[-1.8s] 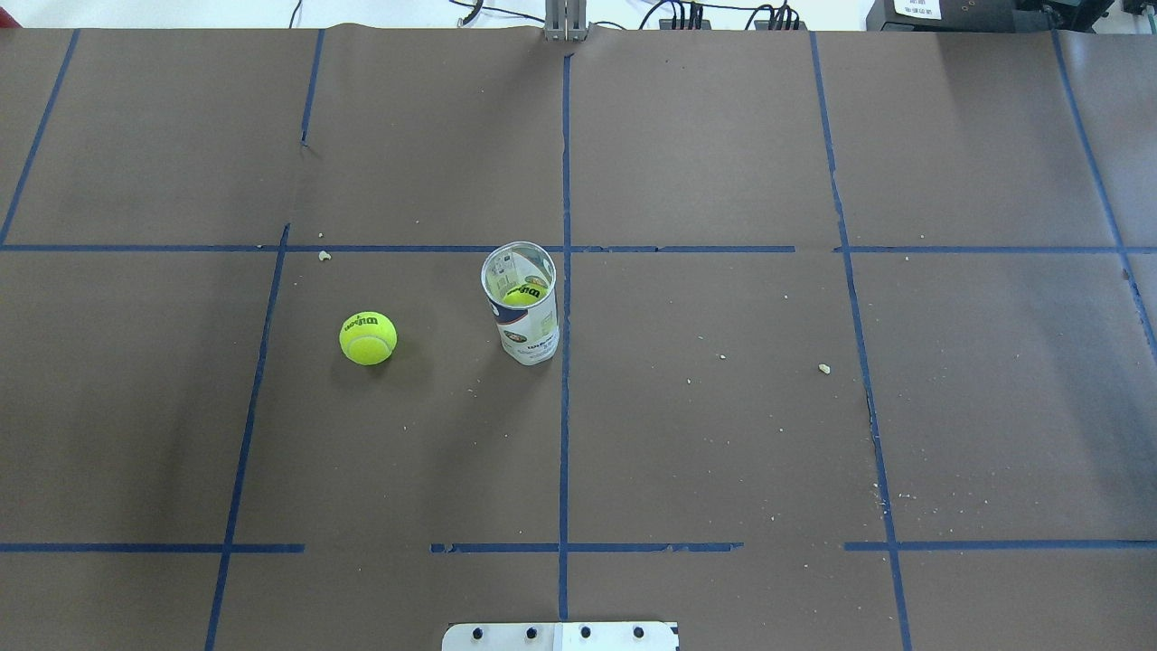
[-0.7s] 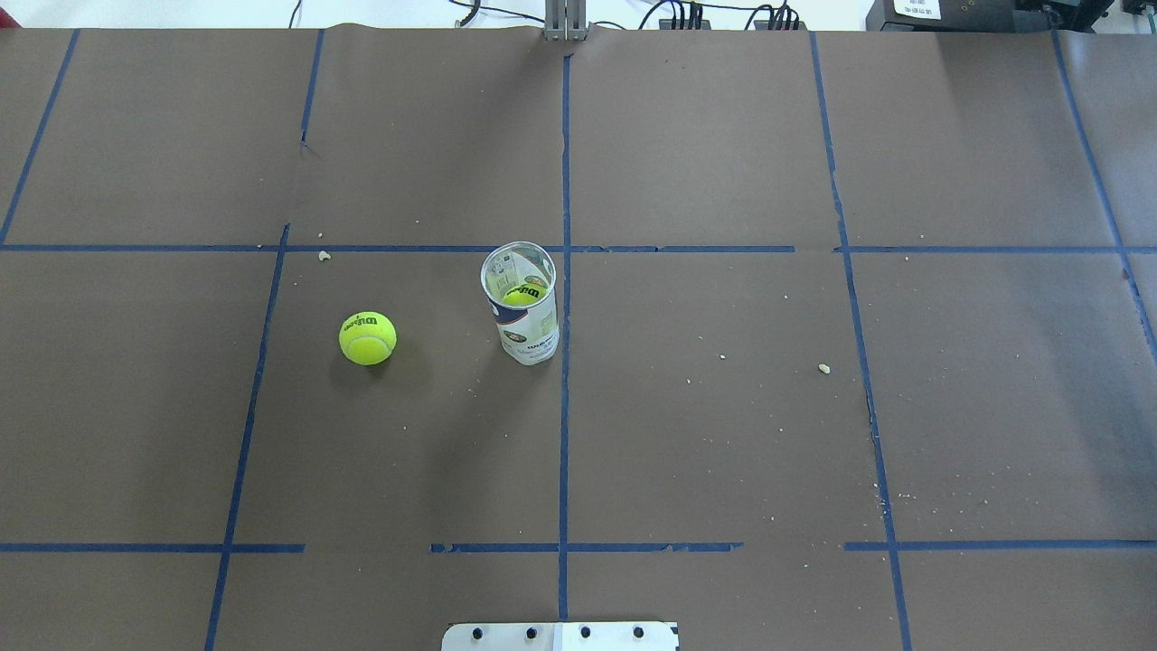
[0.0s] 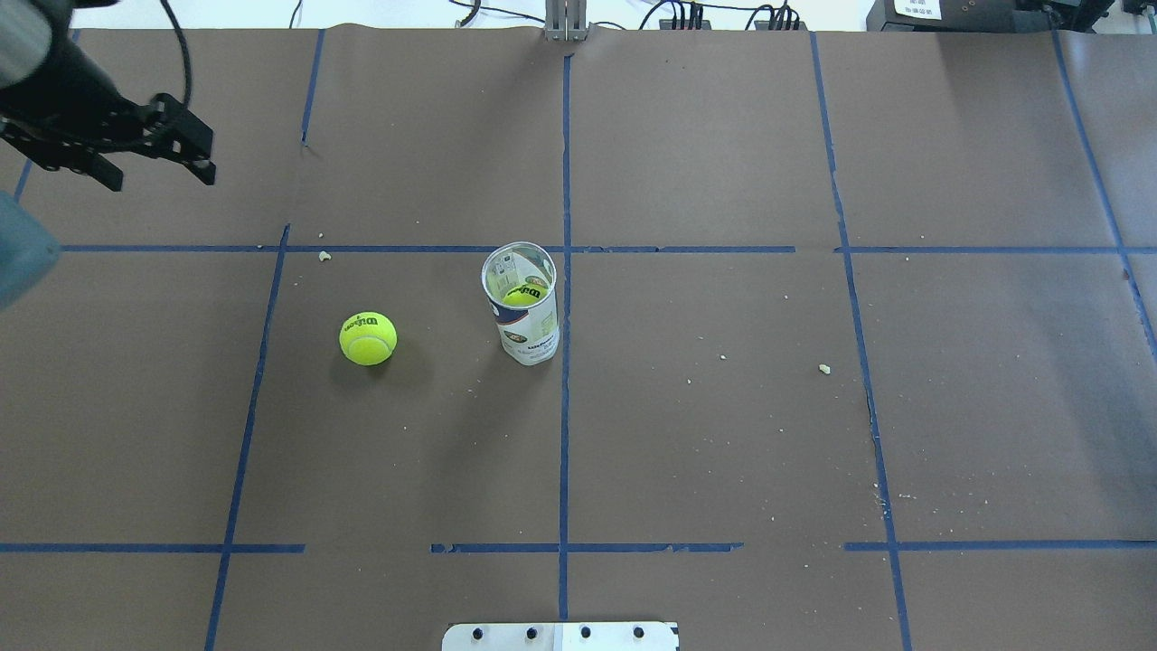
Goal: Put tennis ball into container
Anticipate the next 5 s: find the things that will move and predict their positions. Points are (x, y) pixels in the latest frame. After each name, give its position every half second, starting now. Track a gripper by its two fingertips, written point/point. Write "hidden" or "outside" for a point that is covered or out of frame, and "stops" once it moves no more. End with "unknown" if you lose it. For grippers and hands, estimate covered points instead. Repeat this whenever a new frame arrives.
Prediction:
yellow tennis ball: (367, 338) (367, 338) (367, 338) (367, 338) (367, 338) (366, 333) (355, 314) (326, 274) (353, 242) (456, 255) (502, 255)
robot's left gripper: (118, 181)/(204, 177) (254, 263)/(329, 266) (317, 316)/(384, 314) (329, 331)/(394, 329) (334, 348)/(400, 347) (336, 345)/(397, 344) (336, 317)/(382, 315) (298, 280)/(351, 276) (304, 240)/(368, 232) (437, 268)/(498, 258) (475, 266)/(533, 255)

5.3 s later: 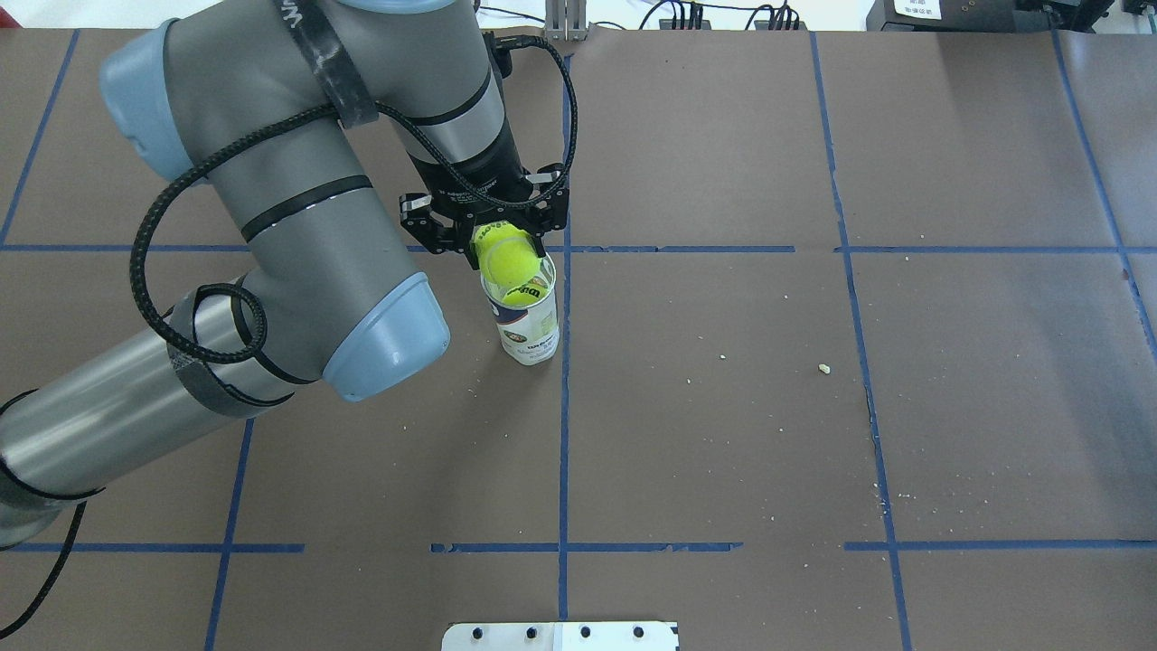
yellow tennis ball: (506, 253) (518, 283) stops
robot's left gripper: (481, 264)/(537, 254) (465, 262)/(552, 247) (444, 260)/(532, 248) (282, 167)/(368, 172) (5, 109)/(94, 127) outside outside outside outside outside outside

